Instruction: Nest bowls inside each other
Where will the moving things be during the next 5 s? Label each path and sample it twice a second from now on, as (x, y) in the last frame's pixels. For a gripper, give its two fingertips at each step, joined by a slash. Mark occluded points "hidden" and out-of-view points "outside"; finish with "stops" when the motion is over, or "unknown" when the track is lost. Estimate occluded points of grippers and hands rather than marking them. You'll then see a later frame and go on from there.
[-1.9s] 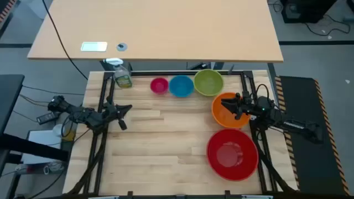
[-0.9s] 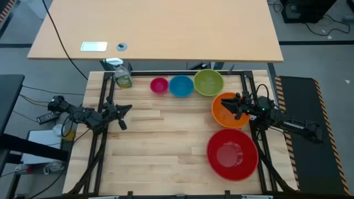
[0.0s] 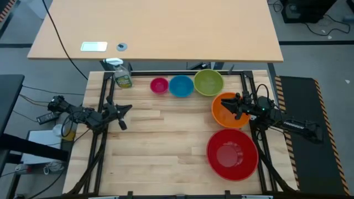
orange bowl: (231, 110) (231, 110) (231, 110) (231, 110) (231, 110) (231, 110) (231, 110) (231, 110) (228, 111) (224, 113) (231, 133)
robot's left gripper: (132, 106)/(132, 106) (124, 95)/(125, 95) (116, 87)/(116, 88) (110, 81)/(110, 81) (116, 75)/(117, 75) (136, 80)/(136, 80) (143, 84)/(149, 87) (146, 85)/(152, 89) (148, 83)/(153, 87) (151, 80)/(155, 83) (151, 80)/(155, 83)
robot's right gripper: (221, 102)/(221, 100) (221, 102)/(221, 100) (232, 89)/(231, 87) (219, 87)/(221, 84) (207, 72)/(209, 68) (224, 89)/(227, 85) (231, 94)/(237, 87) (233, 99)/(236, 96) (235, 101)/(235, 101) (226, 94)/(226, 94) (230, 119)/(230, 118)

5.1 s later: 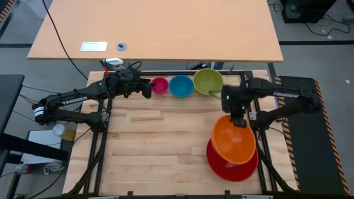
orange bowl: (233, 139) (232, 152) (230, 155) stops
green bowl: (209, 82) (209, 82) (209, 82) (209, 82) (209, 82) (209, 82) (209, 81) (216, 95) (226, 118) (235, 139) (236, 154)
robot's right gripper: (231, 123)/(231, 122) (232, 133)/(232, 132) (230, 141)/(230, 136) (241, 136)/(241, 129) (217, 113)/(218, 106) (211, 100)/(212, 91) (213, 98)/(213, 94) (219, 95)/(220, 95) (232, 124)/(232, 123) (239, 165)/(239, 164) (238, 175)/(238, 171)

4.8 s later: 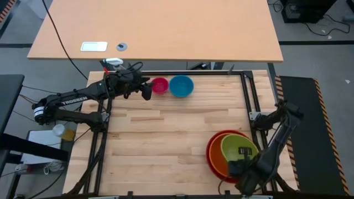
green bowl: (240, 151) (231, 160) (231, 158) stops
blue bowl: (181, 86) (181, 86) (181, 86) (181, 86) (181, 86) (181, 86) (181, 86) (181, 87) (197, 100) (216, 117) (230, 143)
robot's left gripper: (150, 78)/(155, 83) (152, 82)/(156, 87) (153, 83)/(157, 88) (153, 83)/(157, 89) (154, 87)/(158, 92) (151, 97)/(155, 100) (151, 105)/(155, 108) (151, 109)/(155, 112) (148, 104)/(152, 109) (153, 98)/(157, 104) (157, 96)/(161, 100)
robot's right gripper: (240, 171)/(240, 170) (239, 178)/(240, 169) (236, 174)/(238, 165) (241, 174)/(244, 167) (213, 139)/(216, 133) (190, 94)/(195, 91) (186, 86)/(193, 84) (188, 87)/(191, 87) (196, 87)/(196, 86) (217, 106)/(217, 106) (234, 134)/(234, 133)

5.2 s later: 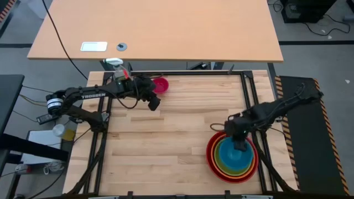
small pink bowl: (159, 86) (159, 86) (159, 86) (159, 86) (158, 87) (175, 94) (210, 118) (231, 143) (231, 152) (231, 157) (231, 156)
robot's left gripper: (157, 95)/(160, 100) (156, 93)/(160, 100) (155, 93)/(159, 101) (157, 91)/(159, 100) (158, 94)/(159, 98) (174, 99)/(174, 99) (204, 130)/(203, 131) (232, 157)/(231, 157) (231, 158)/(229, 162) (231, 150)/(231, 161) (198, 143)/(198, 150)
robot's right gripper: (234, 142)/(234, 141) (236, 150)/(236, 147) (236, 136)/(238, 128) (239, 130)/(241, 124) (236, 130)/(239, 124) (233, 121)/(237, 116) (236, 108)/(241, 106) (232, 93)/(237, 91) (230, 92)/(234, 90) (233, 94)/(236, 92) (232, 97)/(233, 94)

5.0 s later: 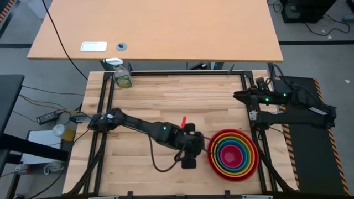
robot's left gripper: (198, 143)/(198, 150) (194, 128)/(194, 133) (181, 115)/(181, 120) (163, 95)/(164, 100) (146, 76)/(147, 81) (143, 52)/(143, 57) (125, 68)/(125, 73) (136, 86)/(136, 89) (138, 92)/(139, 94) (142, 105)/(142, 105) (143, 111)/(143, 111)
robot's right gripper: (232, 97)/(233, 94) (227, 96)/(226, 94) (223, 100)/(221, 99) (222, 101)/(221, 100) (223, 101)/(221, 99) (221, 101)/(222, 96) stops

